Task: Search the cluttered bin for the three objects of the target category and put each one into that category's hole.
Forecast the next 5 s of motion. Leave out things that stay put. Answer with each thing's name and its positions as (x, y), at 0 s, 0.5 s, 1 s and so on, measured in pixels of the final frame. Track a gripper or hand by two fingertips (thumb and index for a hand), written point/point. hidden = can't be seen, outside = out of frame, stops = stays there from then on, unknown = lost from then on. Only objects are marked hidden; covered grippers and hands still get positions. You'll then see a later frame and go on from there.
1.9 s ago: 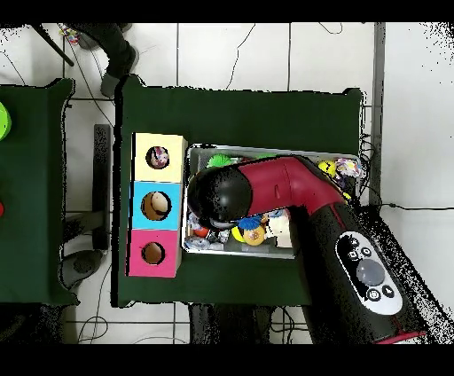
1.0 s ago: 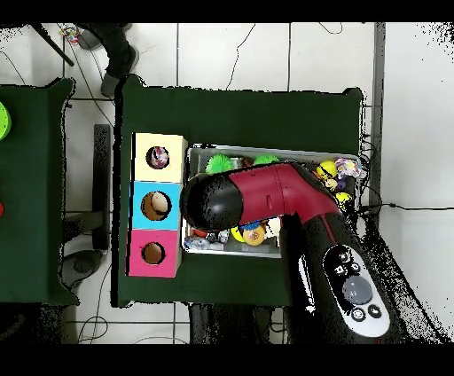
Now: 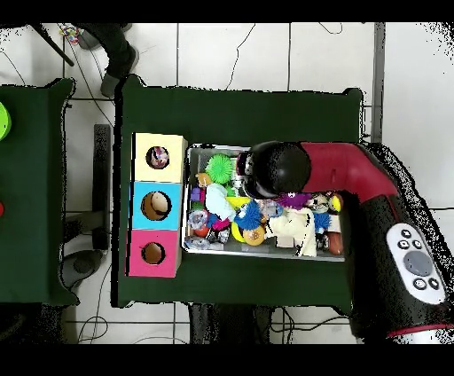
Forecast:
gripper: (266, 165)/(266, 165) (296, 181)/(296, 181) (323, 201)/(323, 201) (341, 194)/(355, 198) (357, 180)/(372, 184) (352, 172)/(367, 175) (340, 171)/(354, 173) (337, 173)/(351, 175) (343, 172)/(357, 174) (345, 170)/(359, 172) (344, 169)/(358, 170)

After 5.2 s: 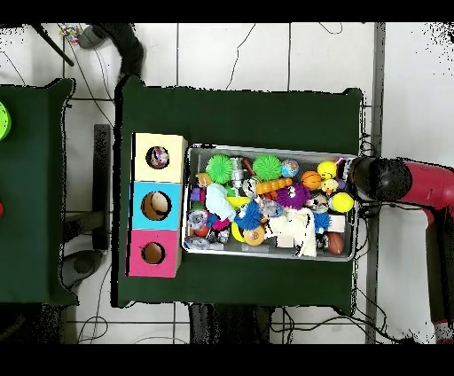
multicoloured patterned cloth ball: (348, 168) (348, 168) (349, 167) (361, 161) (373, 159) (367, 161) (353, 164) (338, 174) (322, 186) (319, 183) (320, 167)
gripper: (347, 168)/(352, 169) (348, 168)/(348, 168) (350, 167)/(350, 167) (362, 164)/(362, 164) (380, 166)/(380, 166) (368, 167)/(368, 167) (354, 170)/(354, 170) (340, 178)/(340, 178) (319, 197)/(319, 197) (323, 184)/(323, 184) (337, 168)/(337, 168)

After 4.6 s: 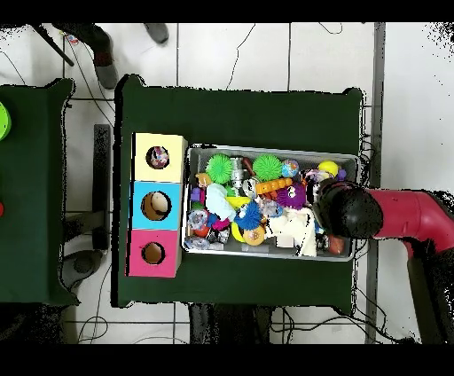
multicoloured patterned cloth ball: (320, 180) (319, 164) (296, 151) (260, 147) (252, 157) (242, 169) (192, 179) (177, 184) (196, 187) (200, 191) (187, 192)
green and blue stacked bowls: (1, 121) (1, 120) (2, 99) (3, 67) (12, 49) (22, 33) hidden hidden hidden hidden hidden
human hand: outside (1, 102)/(8, 104) (4, 80)/(12, 82) (5, 52)/(12, 61) (22, 40)/(31, 52) outside outside outside outside outside outside
gripper: (325, 182)/(325, 182) (337, 167)/(337, 167) (309, 156)/(309, 156) (265, 150)/(265, 150) (258, 160)/(258, 160) (262, 173)/(262, 173) (204, 184)/(204, 184) (177, 189)/(177, 189) (209, 190)/(209, 190) (205, 198)/(205, 198) (189, 198)/(189, 198)

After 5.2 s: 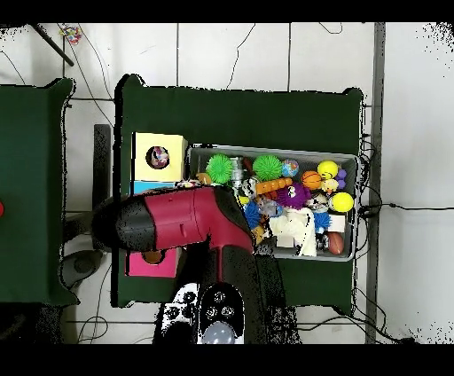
multicoloured patterned cloth ball: (189, 191) (187, 187) (180, 182) hidden hidden (188, 174) (177, 178) (152, 187) (138, 187) (135, 183) hidden
gripper: (191, 196)/(191, 196) (193, 193)/(193, 193) (185, 185)/(185, 185) (178, 178)/(178, 178) (185, 178)/(185, 178) (191, 178)/(191, 178) (175, 185)/(175, 185) (146, 195)/(146, 195) (137, 193)/(137, 193) (139, 186)/(139, 186) (129, 181)/(129, 181)

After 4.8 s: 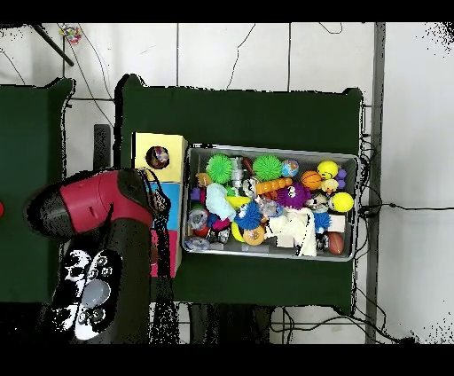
multicoloured patterned cloth ball: hidden hidden hidden hidden hidden hidden (233, 141) (238, 145) (244, 148) (240, 152) (226, 150)
gripper: (136, 182)/(136, 182) (126, 180)/(126, 180) (128, 167)/(128, 167) (154, 154)/(154, 154) (163, 150)/(163, 150) (178, 146)/(178, 146) (229, 148)/(229, 148) (244, 153)/(244, 153) (248, 158)/(248, 158) (244, 161)/(244, 161) (230, 158)/(230, 158)

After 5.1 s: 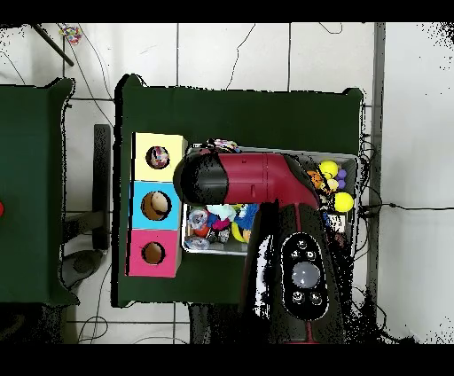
multicoloured patterned cloth ball: (223, 150) (211, 150) (189, 159) (176, 160) (170, 160) (171, 158) hidden hidden hidden hidden hidden
gripper: (227, 158)/(227, 158) (217, 157)/(217, 157) (193, 167)/(193, 167) (174, 179)/(174, 179) (173, 180)/(173, 180) (180, 171)/(180, 171) (181, 162)/(181, 162) (176, 156)/(176, 156) (174, 154)/(174, 154) (179, 155)/(179, 155) (181, 157)/(181, 157)

